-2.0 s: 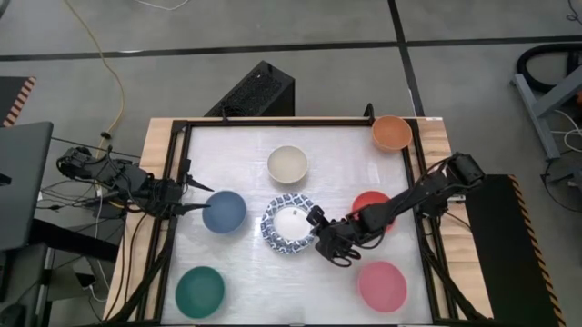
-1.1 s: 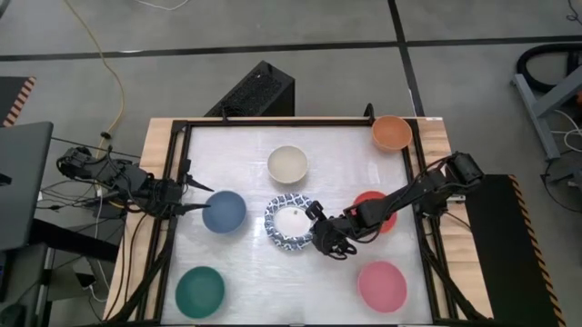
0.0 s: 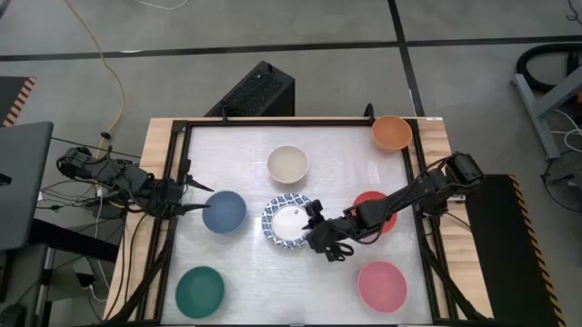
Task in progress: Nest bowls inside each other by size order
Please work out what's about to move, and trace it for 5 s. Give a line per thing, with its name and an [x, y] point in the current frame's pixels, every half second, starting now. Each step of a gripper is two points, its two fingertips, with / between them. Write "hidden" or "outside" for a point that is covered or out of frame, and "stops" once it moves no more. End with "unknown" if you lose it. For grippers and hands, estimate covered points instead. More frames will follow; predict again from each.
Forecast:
robot's left gripper: [214, 192]/[211, 205] [214, 192]/[211, 206] [214, 193]/[211, 206] [213, 193]/[211, 206] [214, 194]/[211, 207] [217, 185]/[217, 198] [218, 187]/[219, 198] [222, 186]/[224, 196] [225, 188]/[227, 198] [220, 178]/[222, 189] [220, 178]/[222, 189]
robot's right gripper: [306, 237]/[302, 228] [309, 241]/[305, 231] [309, 239]/[306, 231] [310, 237]/[307, 229] [301, 234]/[300, 225] [296, 198]/[300, 191] [311, 181]/[315, 173] [353, 158]/[360, 154] [380, 149]/[387, 145] [389, 150]/[396, 146] [379, 143]/[385, 138]

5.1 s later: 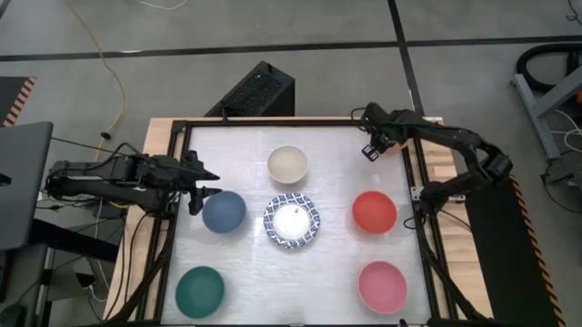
orange bowl: [391, 134] [391, 134] [391, 133] [383, 124] [359, 119] [327, 127] [307, 155] [291, 186] [285, 206] [289, 211] [291, 215]
robot's right gripper: [378, 144]/[384, 139] [376, 144]/[382, 139] [383, 145]/[384, 144] [371, 140]/[372, 140] [345, 133]/[346, 132] [325, 149]/[325, 149] [313, 178]/[313, 178] [300, 211]/[299, 211] [296, 231]/[295, 230] [306, 232]/[305, 232] [306, 231]/[305, 230]

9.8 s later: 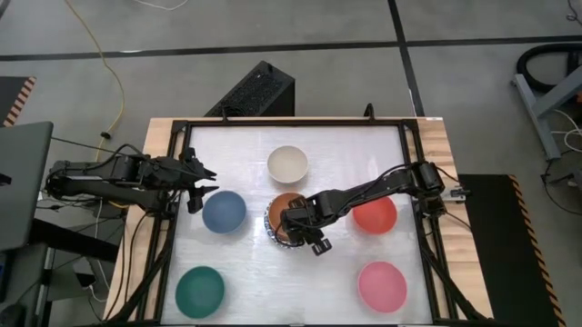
robot's right gripper: [305, 237]/[300, 227] [304, 235]/[299, 224] [336, 229]/[337, 218] [348, 231]/[351, 221] [339, 173]/[346, 167] [314, 153]/[320, 149] [309, 154]/[315, 149] [304, 155]/[310, 151] [306, 161]/[311, 157] stops

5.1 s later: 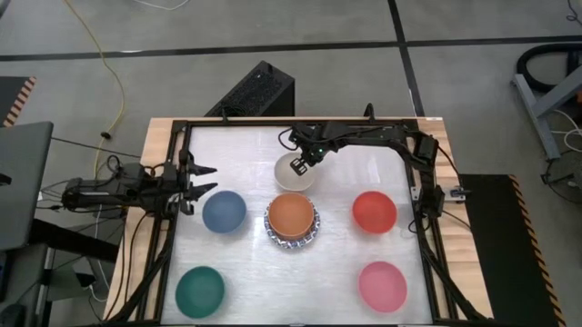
orange bowl: [291, 216] [292, 217] [292, 219] [291, 225] stops
cream bowl: [295, 172] [296, 172] [296, 172] [294, 170] [293, 173] [292, 193] [291, 212] [290, 225] stops
robot's right gripper: [308, 161]/[308, 161] [306, 160]/[307, 160] [306, 159]/[307, 159] [303, 168]/[303, 168] [300, 155]/[301, 155] [289, 190]/[289, 189] [295, 208]/[296, 207] stops

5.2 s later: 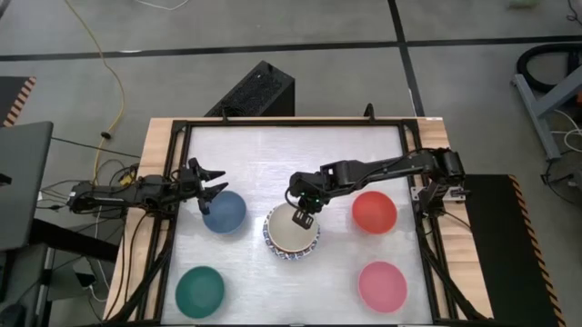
robot's right gripper: [299, 208]/[299, 207] [299, 207]/[299, 206] [299, 206]/[299, 206] [298, 211]/[298, 210] [297, 214]/[298, 211] [293, 216]/[295, 213] [293, 218]/[294, 215] [293, 217]/[294, 214] [289, 212]/[291, 209] [291, 217]/[295, 208] [290, 210]/[295, 200]

